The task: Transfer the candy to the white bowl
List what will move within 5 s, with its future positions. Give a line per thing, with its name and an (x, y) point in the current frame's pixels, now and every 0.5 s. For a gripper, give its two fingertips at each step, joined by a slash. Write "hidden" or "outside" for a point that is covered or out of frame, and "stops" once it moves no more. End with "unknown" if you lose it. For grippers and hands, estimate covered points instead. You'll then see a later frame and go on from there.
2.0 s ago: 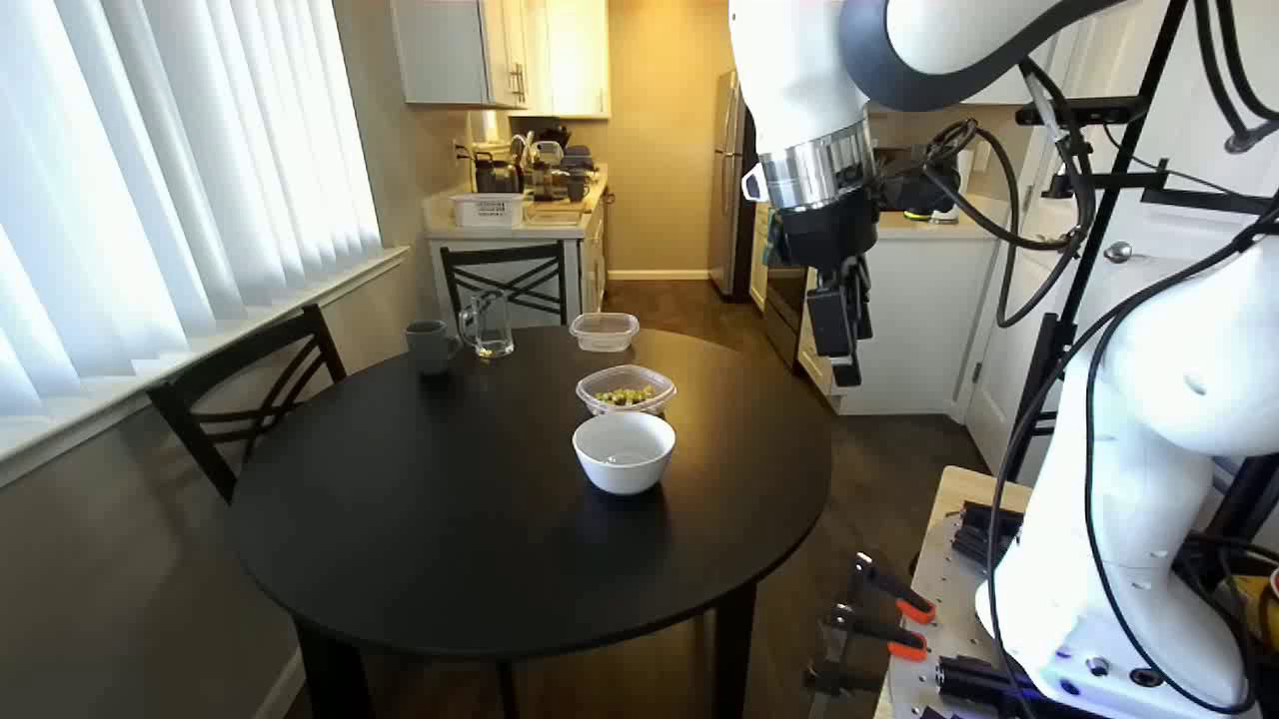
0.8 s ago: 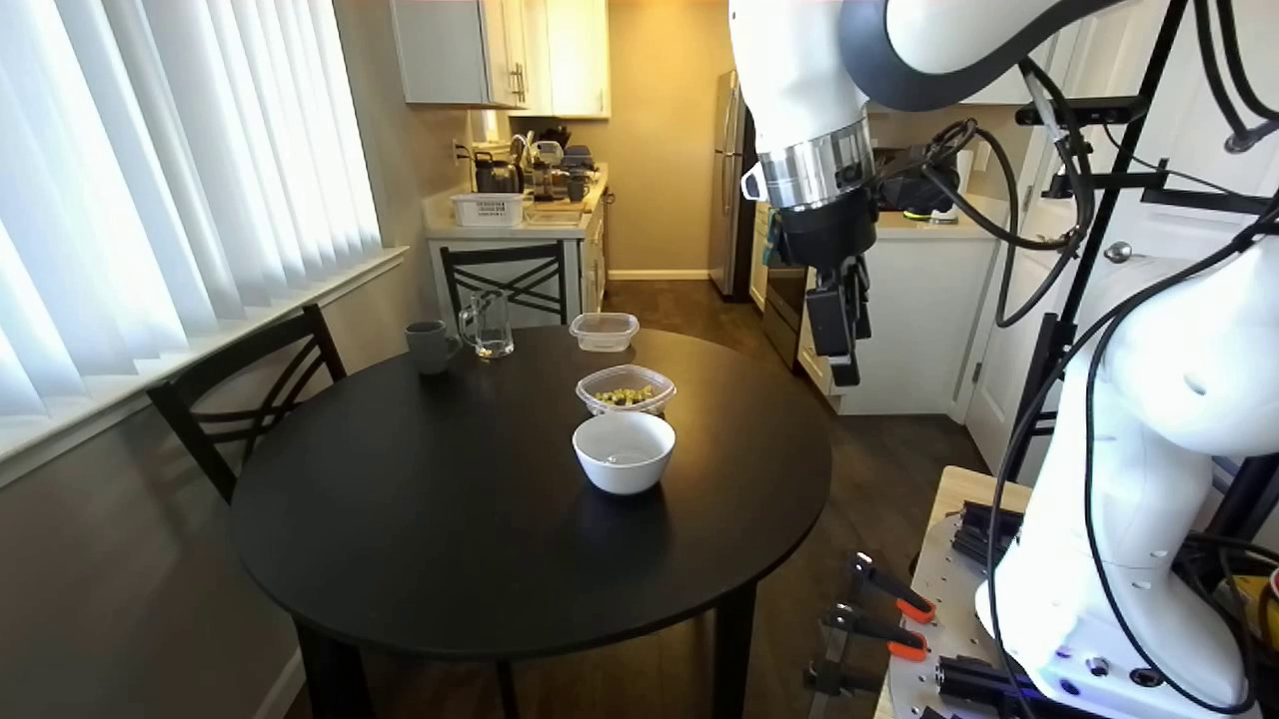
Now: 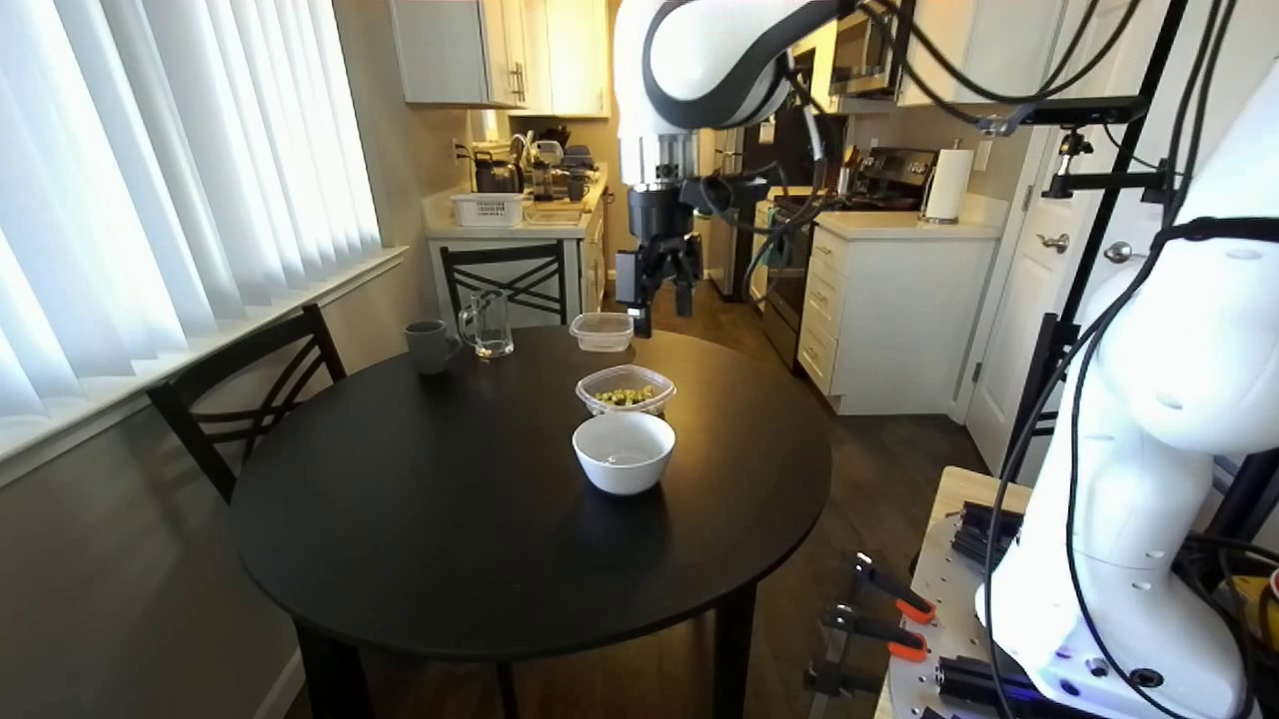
gripper: (685, 316)/(646, 335) (624, 364)/(579, 380) (639, 365)/(594, 380) (630, 353)/(586, 367) (602, 348)/(561, 361) (602, 370)/(565, 388) (615, 380)/(579, 400) (610, 387)/(576, 408) (607, 396)/(582, 411) (595, 396)/(587, 401) (581, 376)/(578, 378)

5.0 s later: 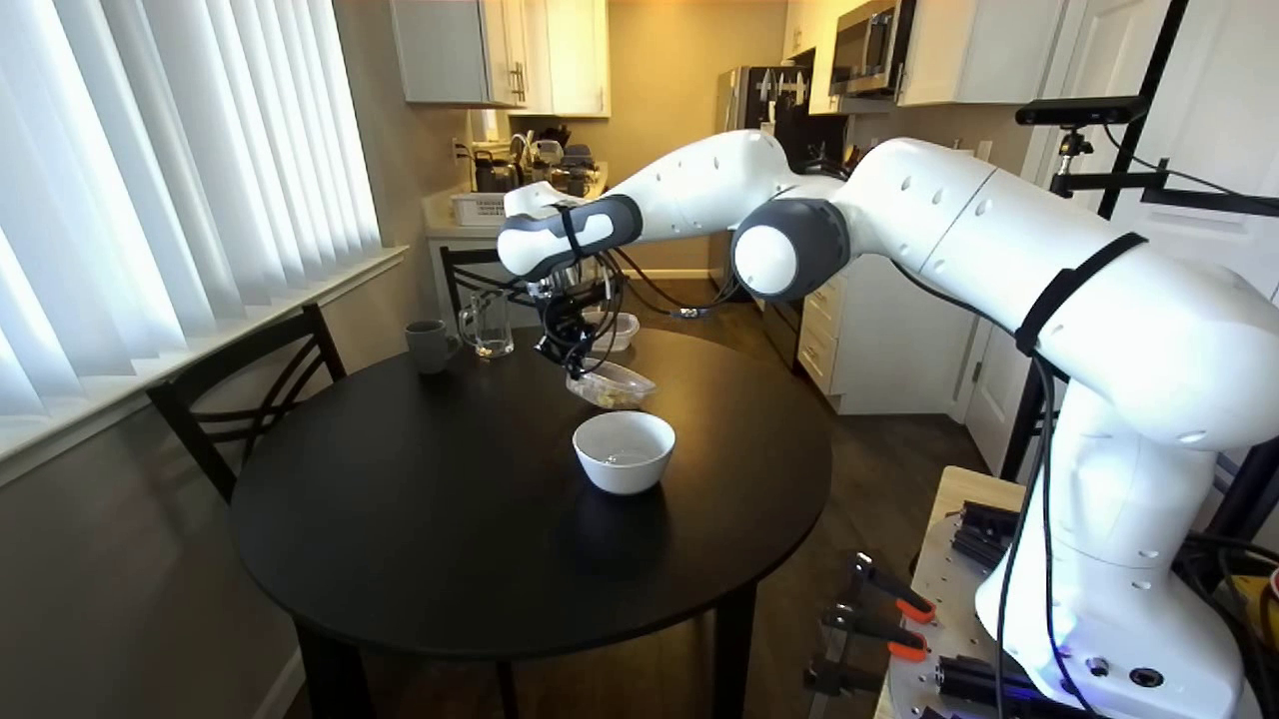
clear plastic container: (610, 385) (600, 374) (599, 367) (601, 362) (601, 373) (615, 385) (635, 391) (665, 378) (667, 375) (653, 381) (641, 397)
yellow candy pieces: (614, 395) (600, 380) (599, 373) (601, 368) (602, 377) (618, 391) (639, 395) (669, 382) (672, 380) (661, 387) (649, 403)
gripper: (581, 376)/(578, 378) (566, 365)/(562, 367) (560, 348)/(556, 349) (566, 346)/(562, 348) (568, 367)/(564, 369) (584, 392)/(580, 393) (601, 383)/(597, 384) (632, 367)/(628, 369) (642, 344)/(638, 346) (628, 355)/(624, 357) (614, 382)/(610, 384)

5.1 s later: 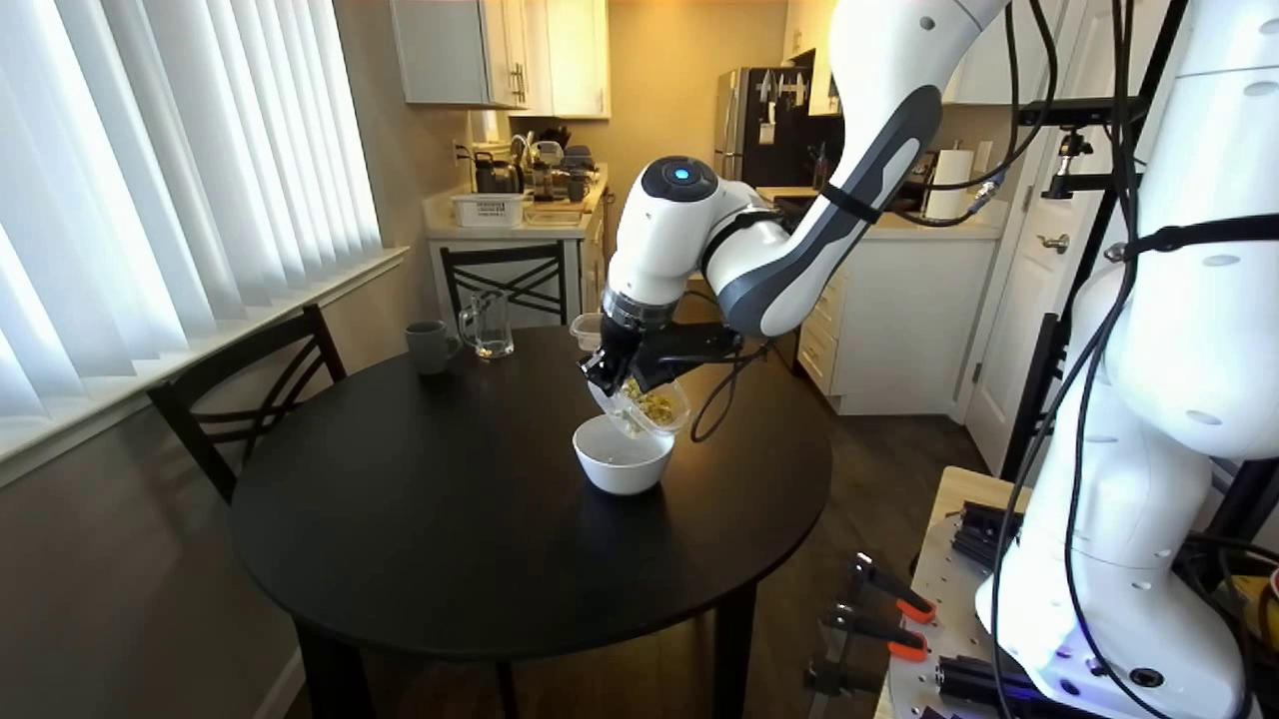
clear plastic container: (639, 403) (616, 410) (595, 401) (572, 410) (552, 395) (554, 381) (564, 377) (578, 365) (614, 371) (630, 385) (637, 398)
yellow candy pieces: (647, 409) (624, 421) (603, 419) (577, 434) (559, 421) (562, 408) (572, 405) (584, 395) (621, 402) (638, 418) (649, 435)
gripper: (612, 388)/(608, 390) (596, 398)/(592, 400) (585, 375)/(581, 376) (569, 398)/(566, 399) (530, 389)/(526, 390) (569, 367)/(566, 367) (559, 362)/(556, 362) (568, 336)/(564, 334) (627, 356)/(624, 355) (642, 367)/(640, 366) (644, 377)/(642, 376)

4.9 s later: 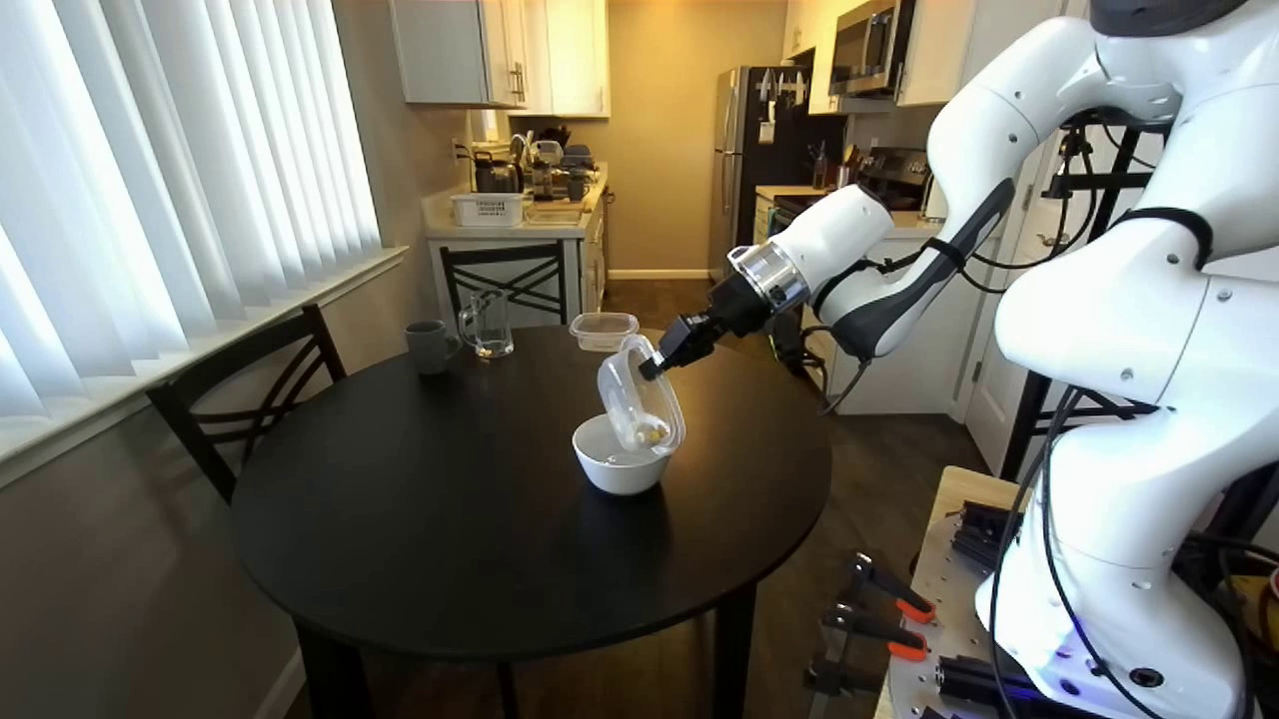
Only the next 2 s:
clear plastic container: (639, 397) (621, 398) (610, 382) (604, 379) (604, 367)
yellow candy pieces: (652, 433) (633, 442) (630, 453) stops
gripper: (644, 376)/(643, 375) (628, 377)/(626, 375) (618, 360)/(616, 358) (615, 356)/(614, 355) (615, 345)/(614, 343)

